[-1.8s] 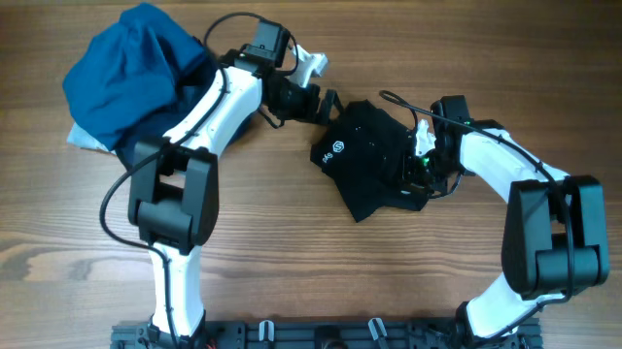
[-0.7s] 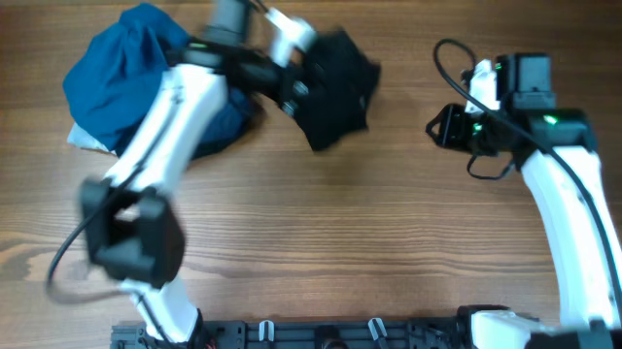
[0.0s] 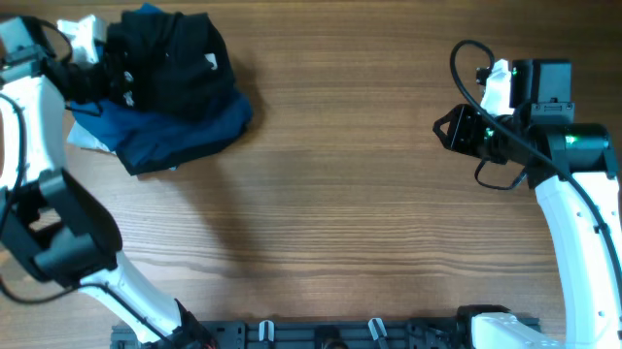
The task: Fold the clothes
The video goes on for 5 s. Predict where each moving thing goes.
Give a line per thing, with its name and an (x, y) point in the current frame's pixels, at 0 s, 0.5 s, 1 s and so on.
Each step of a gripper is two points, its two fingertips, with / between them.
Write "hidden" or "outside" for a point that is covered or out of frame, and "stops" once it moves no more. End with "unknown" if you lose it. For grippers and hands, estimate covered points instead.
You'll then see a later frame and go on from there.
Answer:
robot's left gripper: (134, 77)/(146, 74) (80, 74)/(120, 61) (169, 52)/(169, 52) (160, 78)/(160, 78) (145, 55)/(196, 54) (159, 111)/(221, 117) stops
robot's right gripper: (437, 127)/(450, 131) (437, 123)/(450, 127) (436, 116)/(452, 120) (436, 119)/(451, 123) (443, 104)/(469, 108) (475, 156)/(542, 139) (470, 166)/(526, 167) (464, 169)/(533, 145) (424, 204)/(476, 185) (417, 194)/(467, 178) (417, 194)/(467, 178)

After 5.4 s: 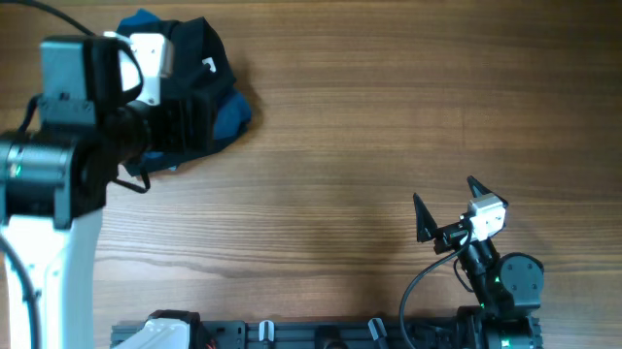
robot's left gripper: (148, 102)/(212, 107) (127, 118)/(192, 119) (149, 168)/(206, 172) (171, 181)/(221, 185) stops

